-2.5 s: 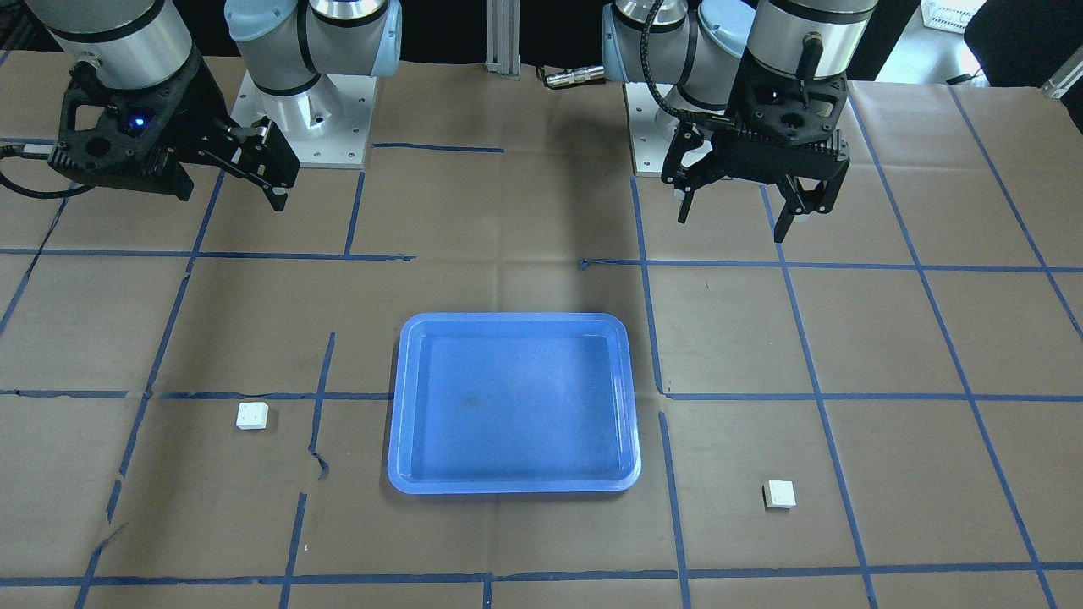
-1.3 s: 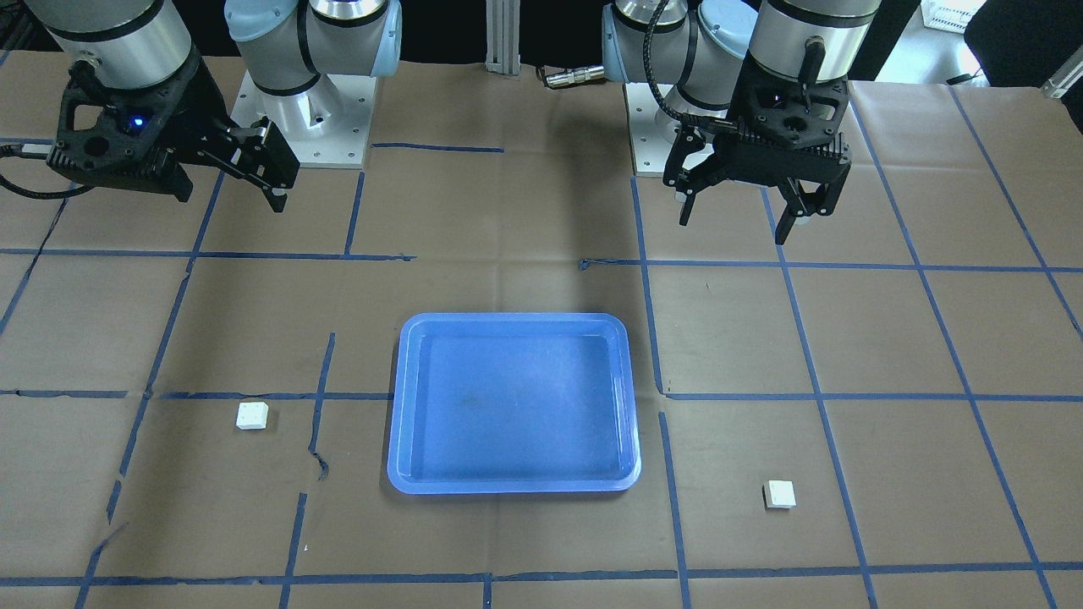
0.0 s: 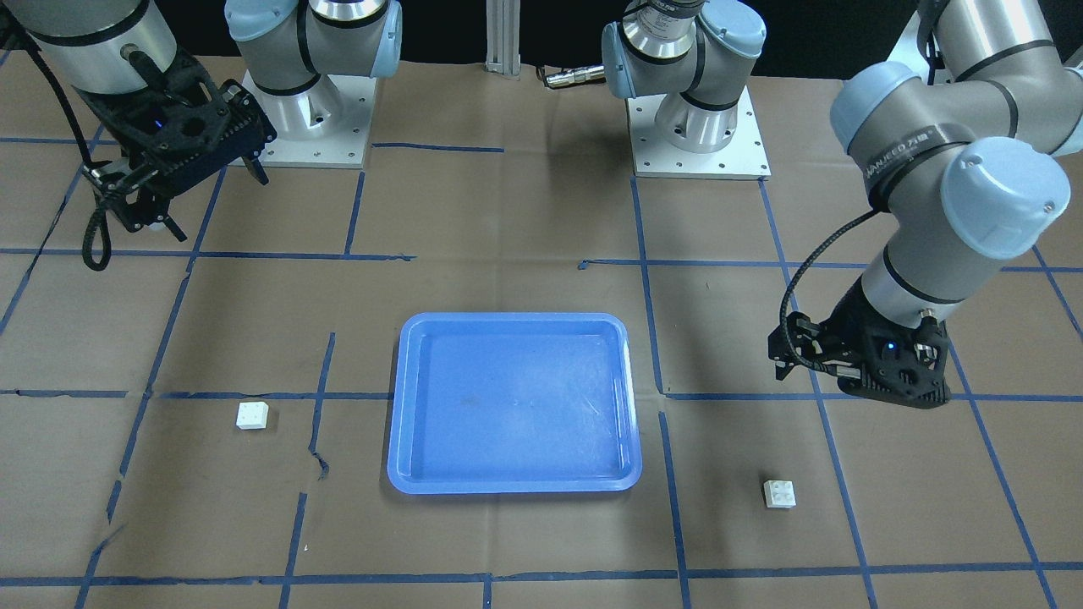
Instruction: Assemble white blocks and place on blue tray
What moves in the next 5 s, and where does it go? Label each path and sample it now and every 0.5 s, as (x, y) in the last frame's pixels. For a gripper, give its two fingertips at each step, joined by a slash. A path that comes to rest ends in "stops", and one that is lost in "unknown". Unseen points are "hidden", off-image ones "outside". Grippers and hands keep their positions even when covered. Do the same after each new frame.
robot's left gripper: (851, 387)/(777, 372) (827, 457)/(762, 450) (809, 478)/(749, 474) (806, 495)/(751, 491) (789, 503)/(764, 501) (770, 490)/(745, 484) (636, 436)/(615, 419) (549, 411)/(541, 388) (523, 411)/(521, 389) (520, 402)/(521, 380) (520, 407)/(520, 370)
robot's right gripper: (258, 184)/(183, 235) (207, 210)/(163, 281) (130, 261)/(104, 339) (156, 299)/(134, 375) (207, 329)/(186, 398) (242, 349)/(225, 411) (239, 376)/(223, 435) (244, 381)/(229, 439) (255, 382)/(244, 439) (256, 400)/(249, 436) (252, 410)/(248, 433)

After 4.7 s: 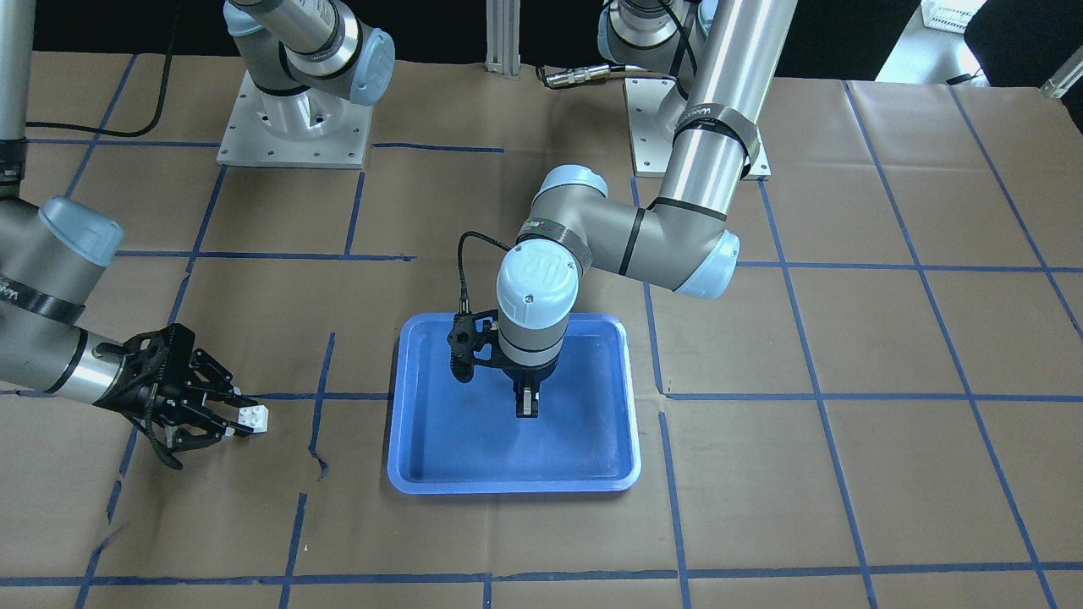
small white block: (252, 418) (275, 405) (297, 392) (320, 379) (375, 386) (430, 392) (486, 399) (490, 398) (495, 396) stops
robot's left gripper: (521, 401)/(521, 379) (520, 411)/(521, 360) (572, 367)/(565, 304) (663, 297)/(623, 238) (715, 241)/(646, 200) (756, 213)/(675, 188) stops
robot's right gripper: (255, 407)/(250, 433) (246, 412)/(242, 435) (233, 396)/(227, 420) (322, 368)/(318, 393) (417, 365)/(412, 390) (478, 373)/(474, 397) (488, 388)/(484, 410) (493, 388)/(490, 410) (500, 383)/(498, 405) stops

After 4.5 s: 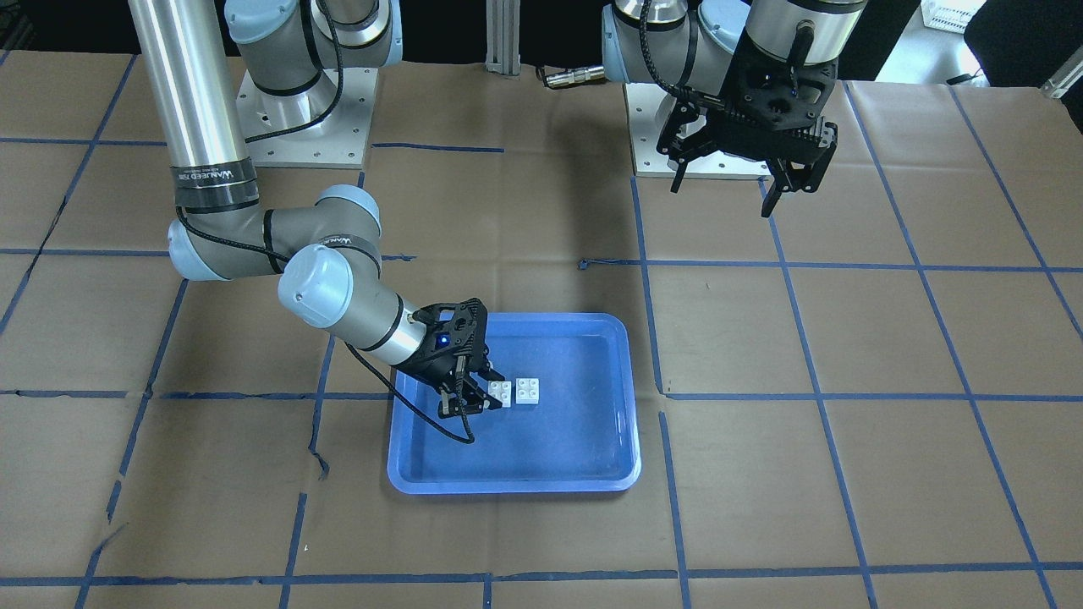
robot's right gripper: (501, 383)/(498, 405) (500, 383)/(498, 404) (503, 383)/(501, 404) (505, 382)/(503, 403) (507, 380)/(506, 402) (508, 380)/(506, 401) (509, 379)/(507, 401) (509, 379)/(507, 401) (509, 378)/(507, 402) (509, 375)/(506, 404) (498, 359)/(483, 416)

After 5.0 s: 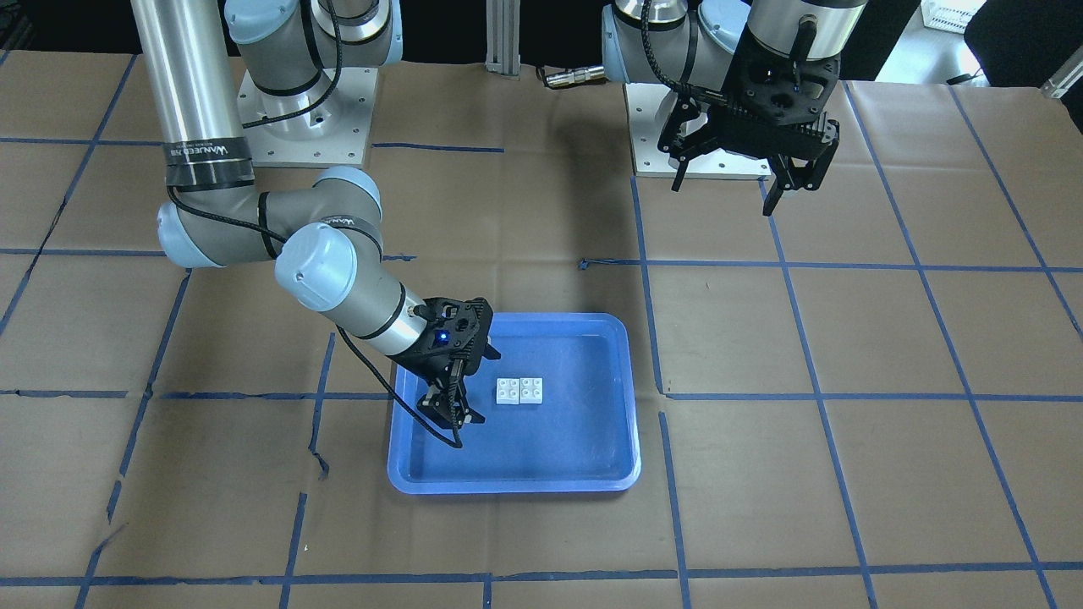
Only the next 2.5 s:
robot's right gripper: (498, 359)/(483, 416) (460, 328)/(416, 381) (385, 273)/(308, 302) (291, 209)/(199, 211) (287, 179)/(197, 175) (298, 187)/(211, 183)

